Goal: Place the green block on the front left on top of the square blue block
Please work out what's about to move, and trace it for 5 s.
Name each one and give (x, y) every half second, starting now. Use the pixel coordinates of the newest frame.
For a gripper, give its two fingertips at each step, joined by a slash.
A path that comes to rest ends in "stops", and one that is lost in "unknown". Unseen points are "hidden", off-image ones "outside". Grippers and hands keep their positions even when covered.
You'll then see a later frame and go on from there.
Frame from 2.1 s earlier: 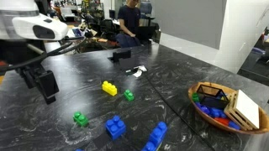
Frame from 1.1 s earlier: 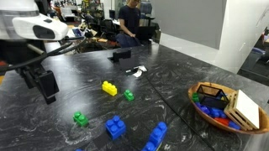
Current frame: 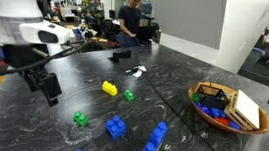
gripper: (54, 103)/(37, 91) (69, 105)/(51, 97) (70, 106)/(53, 97) (80, 113)/(66, 103) (77, 119)/(68, 108) (81, 123)/(72, 112) (83, 122)/(71, 112) (84, 123)/(71, 114) (86, 123)/(74, 114) (88, 121)/(76, 112) (86, 120)/(78, 114)

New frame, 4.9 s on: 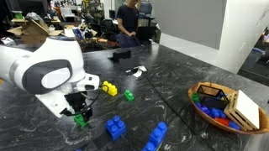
small green block: (82, 120) (82, 118) (91, 111) (101, 105) (103, 112) (105, 119) (107, 125) (108, 123) (108, 122) (109, 123) (111, 125)
gripper: (87, 121)/(77, 114) (87, 119)/(78, 112) (95, 112)/(87, 105) (106, 107)/(100, 99) (110, 121)/(106, 111) (109, 129)/(105, 118) (111, 128)/(106, 118) (112, 125)/(106, 115) (112, 124)/(105, 114) (114, 126)/(107, 116) (115, 127)/(108, 117)

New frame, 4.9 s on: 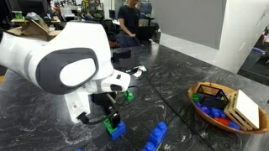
small green block: (111, 125) (111, 125) (111, 125) (111, 125) (112, 123) (114, 120) (111, 120) (112, 123) stops
gripper: (115, 127)/(108, 117) (115, 127)/(108, 117) (115, 127)/(108, 117) (115, 127)/(108, 117) (115, 127)/(108, 117) (119, 122)/(112, 112) (116, 124)/(108, 114) (118, 128)/(110, 118) (117, 128)/(109, 118) (118, 132)/(106, 118) (117, 135)/(105, 121)

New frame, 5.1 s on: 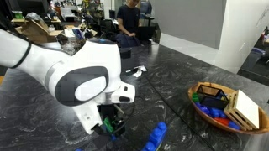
gripper: (117, 135)/(105, 121) (119, 133)/(107, 119) (124, 124)/(111, 111) (127, 114)/(113, 102) (124, 112)/(113, 100) (120, 110)/(116, 105) (109, 114)/(109, 114) (105, 115)/(105, 115) (105, 116)/(105, 116) (108, 118)/(108, 118) (110, 119)/(110, 119)

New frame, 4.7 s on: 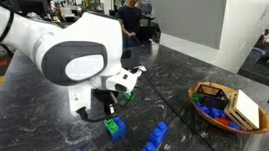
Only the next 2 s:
gripper: (109, 119)/(109, 119) (110, 119)/(110, 119) (111, 120)/(111, 120) (112, 121)/(112, 121) (116, 114)/(116, 114)

